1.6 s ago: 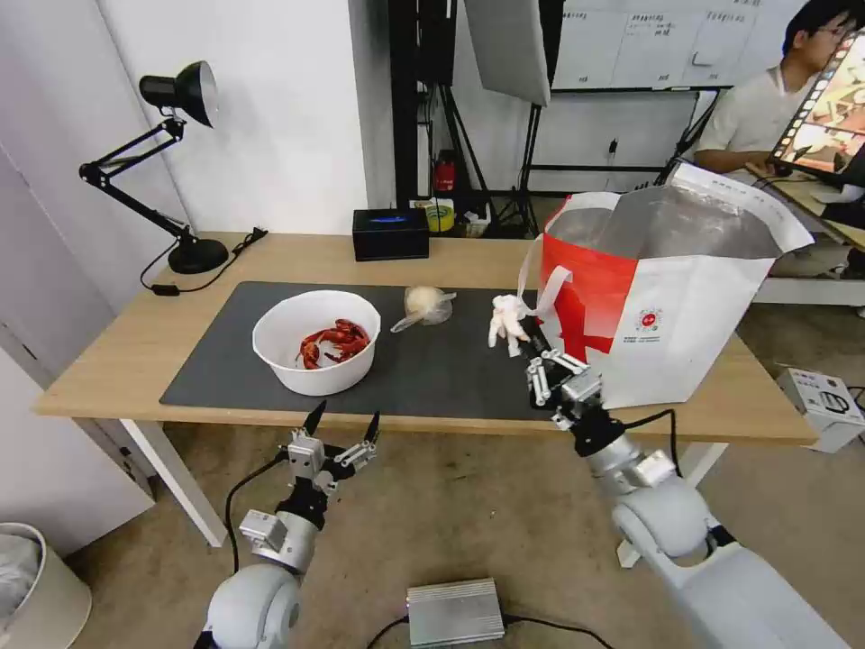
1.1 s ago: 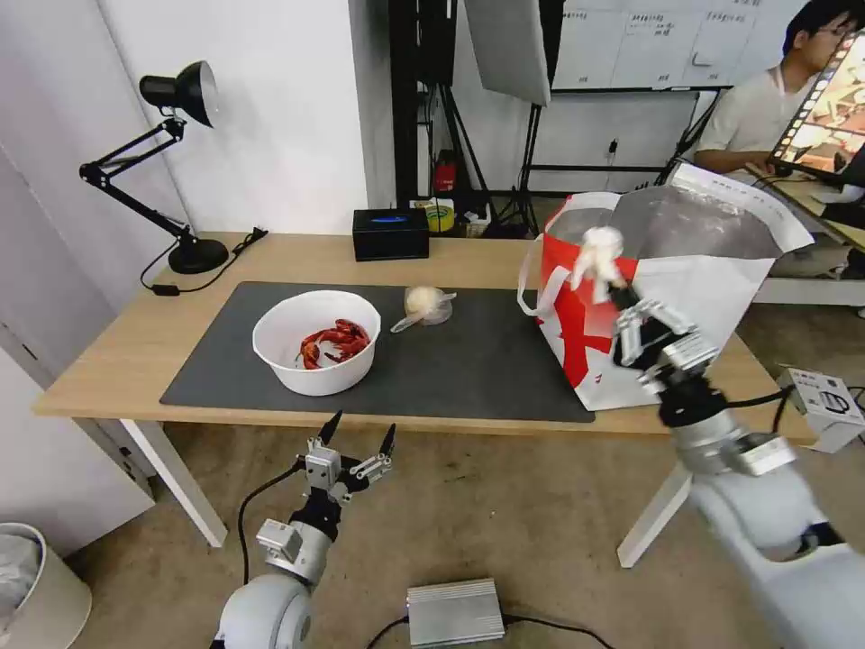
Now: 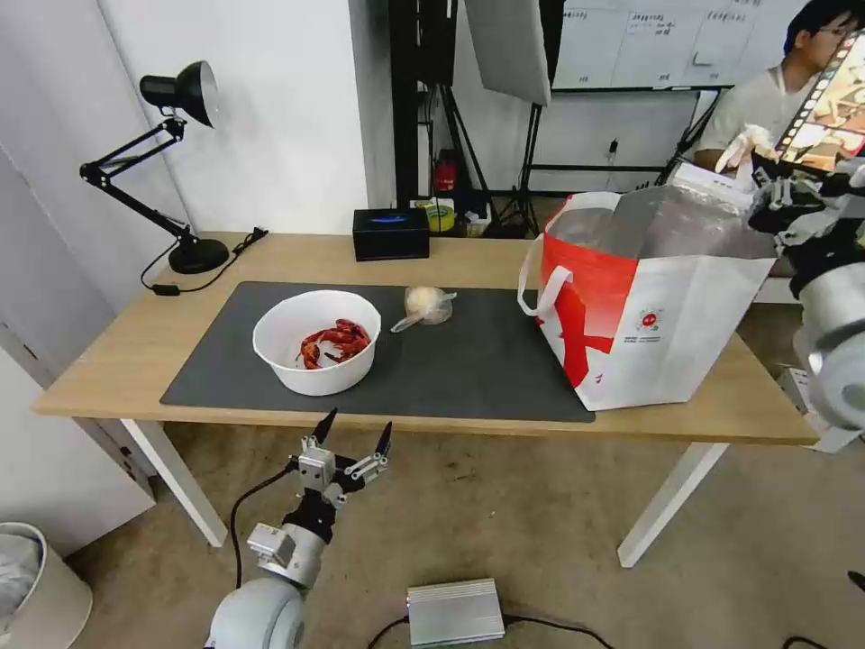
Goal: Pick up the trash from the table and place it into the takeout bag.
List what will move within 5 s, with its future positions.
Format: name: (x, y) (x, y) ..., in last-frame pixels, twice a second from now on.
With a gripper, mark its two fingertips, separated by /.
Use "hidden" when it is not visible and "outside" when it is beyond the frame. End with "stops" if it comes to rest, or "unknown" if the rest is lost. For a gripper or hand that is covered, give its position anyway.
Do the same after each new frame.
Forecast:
crumpled white tissue: (747, 151) (721, 178) (695, 204) hidden hidden hidden hidden hidden hidden hidden hidden
robot's left gripper: (334, 412)/(391, 425) (329, 407)/(386, 420) (320, 408)/(377, 419) (318, 403)/(375, 414) (311, 403)/(368, 413) (304, 402)/(362, 412) (288, 398)/(348, 406) (259, 403)/(320, 408) stops
robot's right gripper: (758, 154)/(757, 154) (747, 172)/(746, 172) (707, 201)/(707, 201) (695, 217)/(686, 214) (706, 214)/(666, 199) (677, 170)/(613, 174) (665, 230)/(591, 253) (679, 320)/(605, 329) (661, 371)/(589, 375) (630, 413)/(562, 413) (603, 427)/(538, 426)

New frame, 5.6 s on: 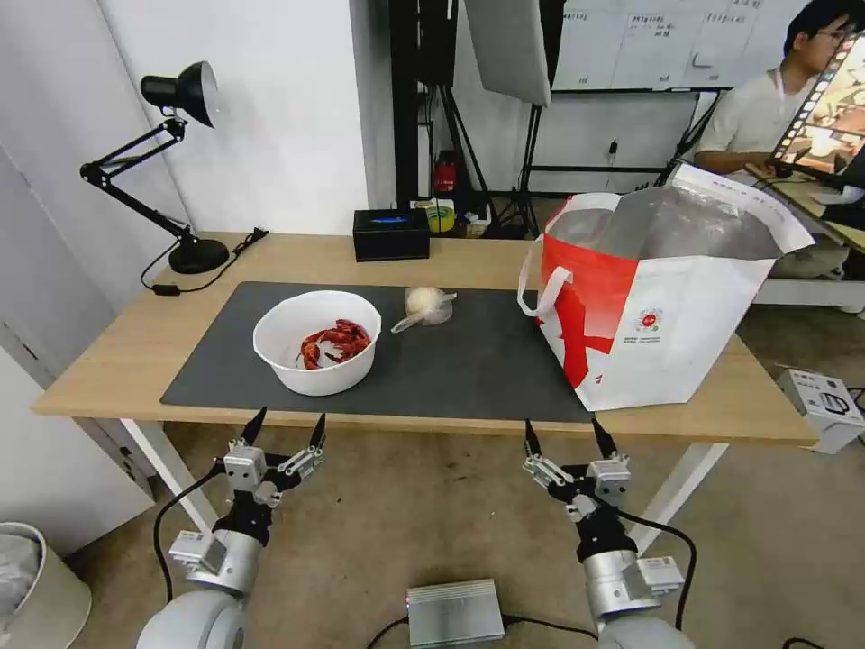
plastic-wrapped bun: (426, 306) (426, 306) (426, 306) (426, 306) (426, 306) (426, 306) (426, 306) (426, 306) (431, 302) (435, 297) (432, 277)
robot's left gripper: (263, 411)/(324, 417) (261, 414)/(322, 419) (260, 420)/(321, 425) (256, 420)/(317, 424) (242, 420)/(304, 423) (244, 422)/(305, 425) stops
robot's right gripper: (595, 424)/(531, 425) (558, 372)/(499, 379) (530, 327)/(476, 335) (513, 290)/(461, 297) (482, 244)/(434, 247) (463, 244)/(417, 248) (448, 276)/(404, 279) (448, 303)/(406, 307) (449, 306)/(417, 308) (436, 307)/(428, 308) (426, 289)/(426, 289)

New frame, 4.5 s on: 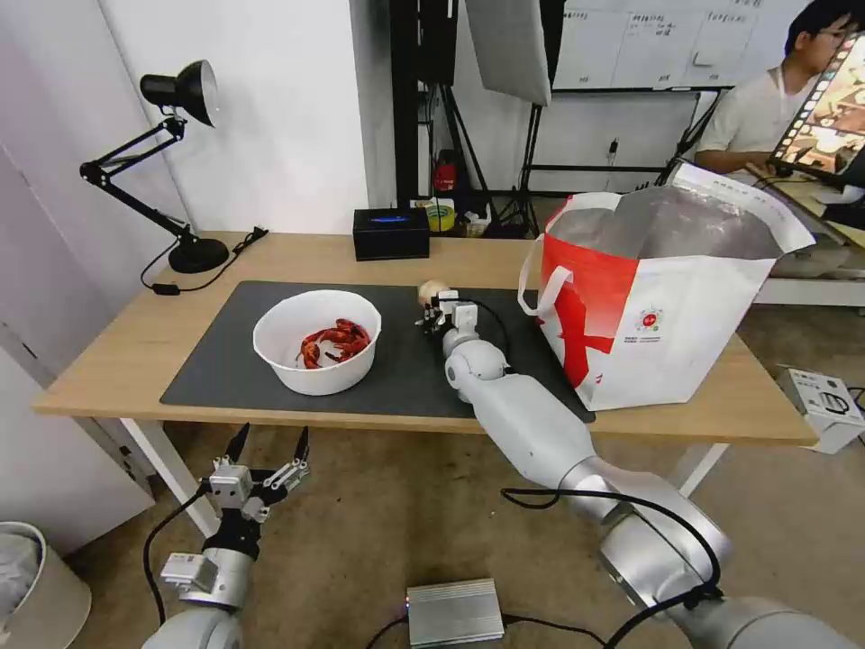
plastic-wrapped bun: (435, 297) (432, 277) (445, 276) (459, 312) (472, 337) (509, 283) (572, 226) (647, 183) (724, 142) (712, 162) (683, 193)
robot's left gripper: (246, 427)/(307, 429) (241, 427)/(302, 429) (244, 425)/(305, 427) (245, 428)/(305, 431) (247, 432)/(308, 436) (249, 433)/(310, 436) (253, 435)/(314, 440) (262, 438)/(321, 444) (261, 438)/(321, 443) (259, 437)/(318, 443) (250, 438)/(310, 442)
robot's right gripper: (436, 307)/(428, 308) (426, 289)/(426, 289) (445, 280)/(445, 280) (449, 312)/(448, 312) (467, 350)/(467, 350) (497, 301)/(497, 301) (561, 238)/(561, 238) (661, 178)/(660, 178) (705, 158)/(705, 158) (701, 175)/(701, 175) (672, 205)/(672, 205)

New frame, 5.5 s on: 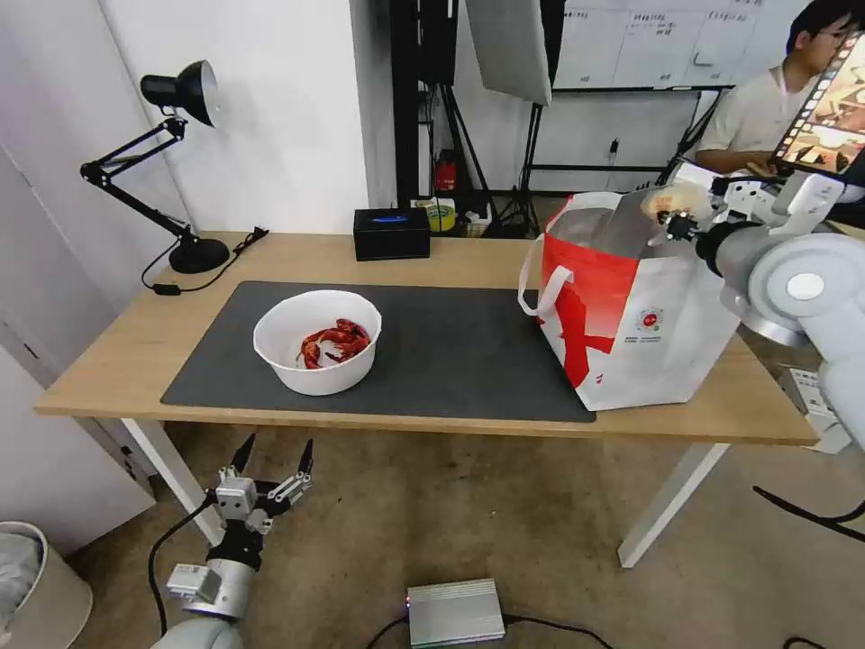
robot's left gripper: (252, 438)/(312, 442) (253, 438)/(312, 442) (253, 438)/(313, 442) (255, 438)/(315, 442) (253, 435)/(313, 440) (254, 430)/(314, 435) (255, 428)/(315, 433) (255, 417)/(315, 422) (258, 403)/(318, 409) stops
robot's right gripper: (673, 219)/(662, 215) (691, 226)/(649, 212) (682, 175)/(619, 170) (662, 156)/(592, 170) (620, 198)/(549, 226) (647, 256)/(572, 282) (660, 322)/(584, 338) (634, 375)/(566, 381) (624, 396)/(557, 400) (610, 408)/(545, 413) (609, 409)/(544, 414)

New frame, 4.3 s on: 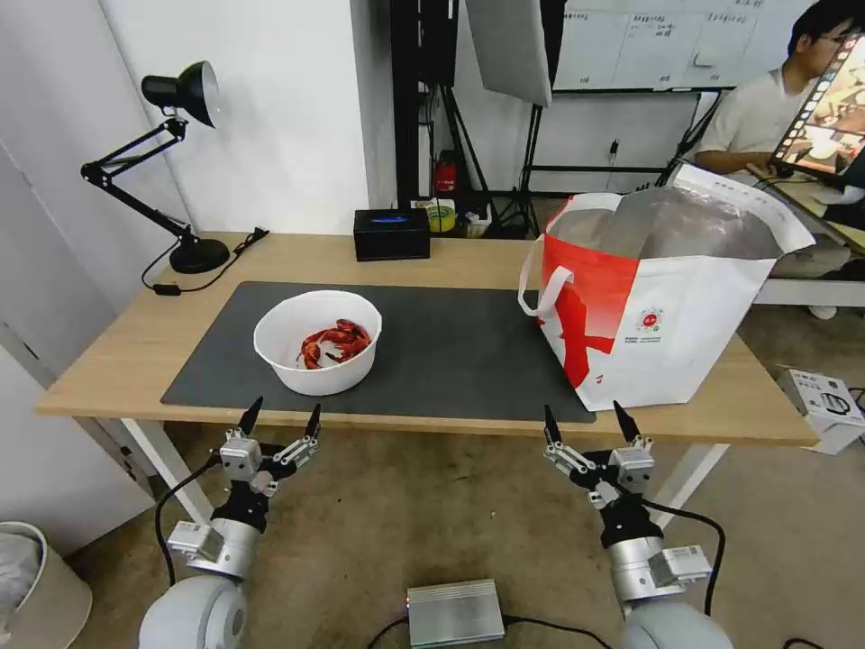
robot's left gripper: (259, 401)/(319, 407) (260, 400)/(320, 406) (250, 378)/(311, 386) (221, 342)/(284, 348) (231, 301)/(292, 314) (256, 296)/(308, 311) (249, 296)/(299, 299) (251, 311)/(299, 316) (246, 322)/(292, 330) (246, 322)/(291, 333) (259, 332)/(293, 341)

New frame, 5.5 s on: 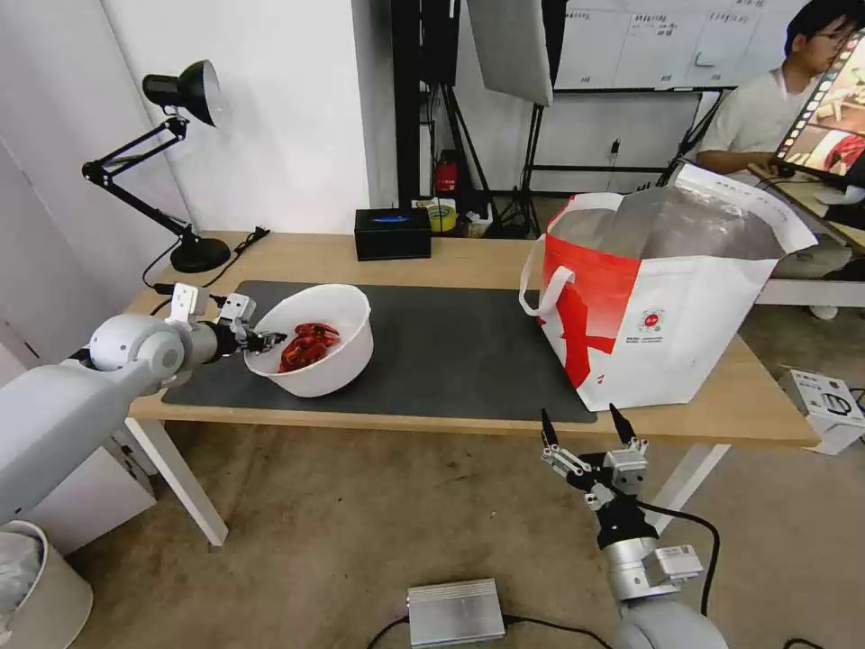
white bowl with crayfish shells: (312, 341) (318, 338) (320, 349) (330, 354) (357, 350) (404, 343) (461, 332) (515, 318) (590, 297) (637, 276) (687, 249)
robot's left gripper: (273, 333)/(284, 336) (281, 335)/(282, 335) (286, 333)/(286, 333) (287, 327)/(288, 327) (315, 312)/(315, 312) (357, 298)/(357, 299) (419, 280)/(419, 280) (465, 257)/(465, 257) (540, 241)/(540, 242) (576, 222)/(576, 223) (618, 200)/(618, 200)

